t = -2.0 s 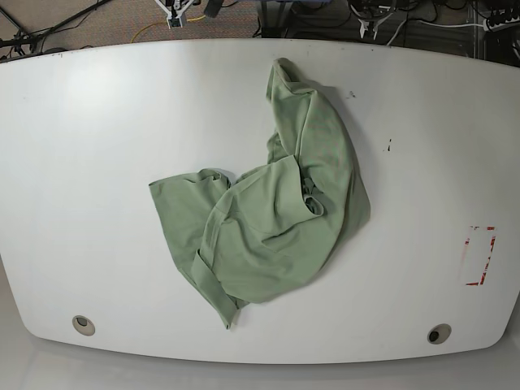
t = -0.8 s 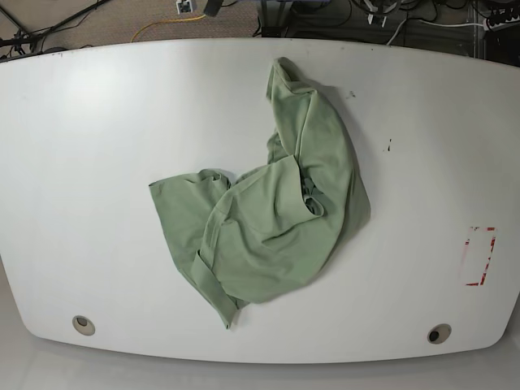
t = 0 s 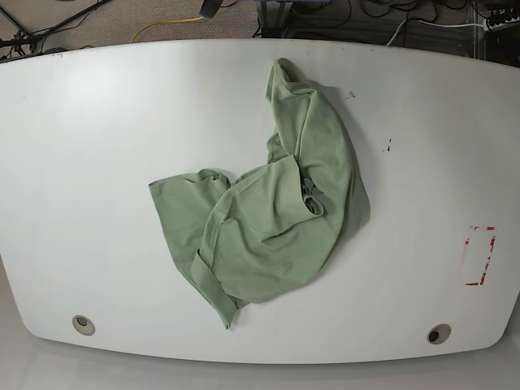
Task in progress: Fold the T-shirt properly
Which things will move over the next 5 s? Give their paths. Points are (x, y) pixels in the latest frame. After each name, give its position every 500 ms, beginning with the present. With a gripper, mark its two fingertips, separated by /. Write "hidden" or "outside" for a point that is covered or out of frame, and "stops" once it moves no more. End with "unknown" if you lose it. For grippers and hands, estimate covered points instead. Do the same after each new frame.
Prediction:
robot's left gripper: outside (410, 23)/(402, 21) (398, 40)/(390, 38) (403, 53)/(385, 50) (402, 60)/(384, 57) (402, 69)/(385, 66) (385, 74)/(367, 70) (383, 82)/(365, 78) (372, 82)/(354, 78) (340, 102)/(322, 97) (321, 108)/(305, 101)
robot's right gripper: outside (163, 18)/(156, 18) (154, 105)/(147, 107) (171, 194)/(144, 202) (212, 245)/(189, 247) (226, 254)/(205, 252) (219, 256)/(197, 255) (218, 245)/(196, 243) (229, 250)/(216, 249) (228, 253)/(227, 253) (232, 259)/(232, 259)

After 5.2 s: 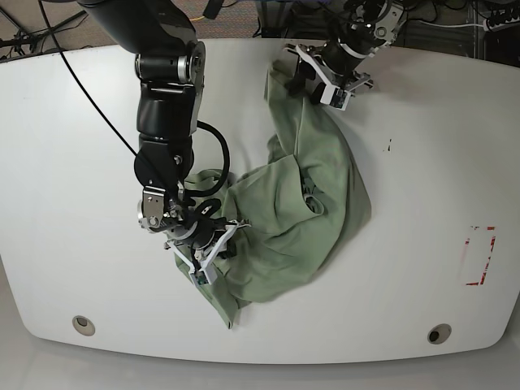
green T-shirt: (274, 210) (274, 210) (266, 210) (264, 229) (264, 253) (264, 277) (268, 269) (277, 221) (278, 203) stops
robot's left gripper: (315, 108)/(298, 102) (308, 121)/(307, 120) (372, 156)/(371, 156) (446, 249)/(444, 248) (517, 353)/(516, 353) (503, 366)/(501, 366) (442, 219)/(441, 218) (432, 146)/(431, 145) (470, 140)/(439, 126) (491, 131)/(461, 125) (493, 139)/(463, 139)
robot's right gripper: (231, 256)/(231, 257) (225, 260)/(224, 260) (193, 290)/(192, 290) (169, 361)/(168, 361) outside outside (130, 259)/(129, 259) (120, 176)/(119, 177) (118, 148)/(89, 143) (151, 128)/(126, 124) (177, 133)/(156, 132)

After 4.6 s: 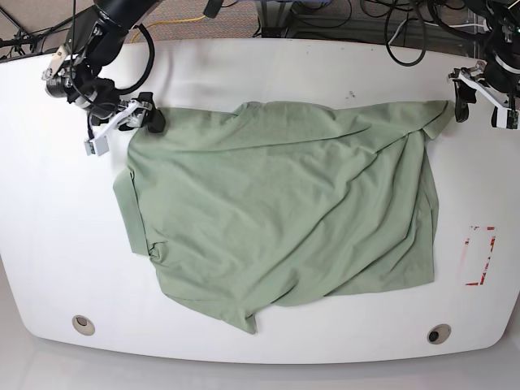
green T-shirt: (278, 203) (278, 203) (281, 196) (284, 190) (288, 183) (299, 143) (299, 149) (306, 161) (309, 167) (308, 175) (305, 182)
robot's left gripper: (495, 132)/(465, 128) (490, 140)/(460, 141) (447, 141)/(419, 138) (442, 129)/(438, 128) (468, 116)/(468, 116) (496, 67)/(495, 67) (497, 105)/(497, 105) (493, 123)/(492, 123) (496, 147)/(495, 147) (500, 171)/(500, 171) (508, 194)/(507, 194)
robot's right gripper: (160, 131)/(136, 128) (181, 133)/(163, 133) (188, 135)/(171, 135) (179, 129)/(178, 129) (166, 114)/(165, 115) (166, 71)/(165, 72) (170, 104)/(169, 105) (167, 141)/(166, 141) (167, 151)/(166, 151) (168, 169)/(167, 169) (169, 180)/(168, 180)

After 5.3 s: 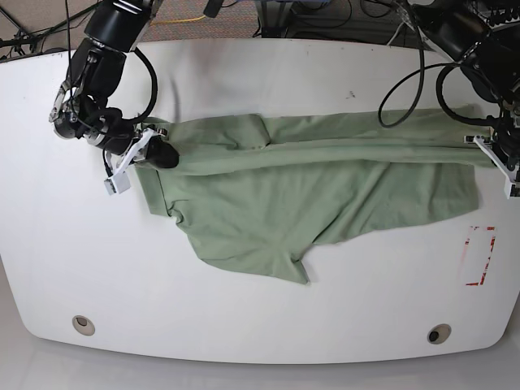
green T-shirt: (305, 182) (301, 181) (300, 180) (300, 171) (300, 158) (300, 146) (298, 142) (295, 139) stops
robot's left gripper: (502, 171)/(501, 171) (480, 154)/(479, 154) (508, 162)/(484, 160) (479, 152)/(455, 152) (466, 145)/(443, 144) (474, 123)/(450, 119) (470, 138)/(444, 131) (492, 172)/(465, 168) (494, 164)/(467, 162) (493, 179)/(467, 177) (491, 184)/(462, 190)
robot's right gripper: (172, 168)/(171, 168) (162, 163)/(161, 163) (150, 162)/(122, 168) (153, 158)/(127, 166) (170, 145)/(145, 151) (160, 106)/(143, 111) (149, 91)/(121, 97) (155, 158)/(125, 164) (178, 216)/(151, 220) (213, 212)/(189, 216) (204, 210)/(197, 212)

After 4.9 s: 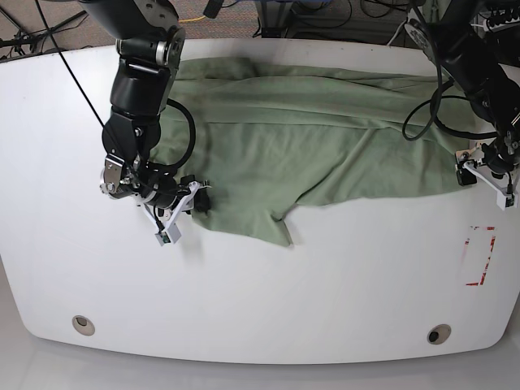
green T-shirt: (294, 138) (294, 138) (293, 151) (289, 161) (285, 163) (281, 148) (279, 144) (279, 143) stops
robot's left gripper: (495, 183)/(466, 189) (471, 193)/(444, 196) (460, 203)/(459, 203) (471, 220)/(469, 220) (473, 222)/(471, 222) (478, 191)/(476, 190) (475, 171)/(450, 164) (461, 197)/(434, 188) (454, 169)/(429, 161) (451, 162)/(426, 154) (449, 161)/(425, 153)
robot's right gripper: (204, 210)/(196, 212) (204, 211)/(197, 212) (196, 225)/(194, 226) (178, 234)/(177, 235) (164, 227)/(163, 228) (173, 164)/(172, 164) (176, 140)/(149, 150) (207, 185)/(184, 194) (228, 179)/(207, 188) (203, 193)/(202, 193) (197, 148)/(196, 149)

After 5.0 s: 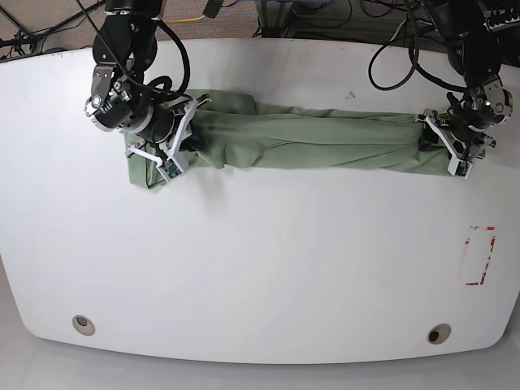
green T-shirt: (276, 140) (278, 140) (279, 141) (281, 141) (283, 140) (283, 141) (283, 143) (278, 145) (256, 148) (238, 149) (236, 149)
robot's left gripper: (449, 161)/(425, 153) (451, 162)/(427, 154) (462, 162)/(437, 156) (467, 160)/(442, 154) (501, 152)/(470, 153) (477, 135)/(448, 138) (453, 142)/(451, 142) (417, 165)/(414, 164) (327, 173)/(324, 171) (292, 162)/(285, 156) (257, 176)/(240, 155)
robot's right gripper: (197, 148)/(196, 149) (159, 148)/(133, 154) (212, 134)/(195, 138) (184, 142)/(175, 143) stops

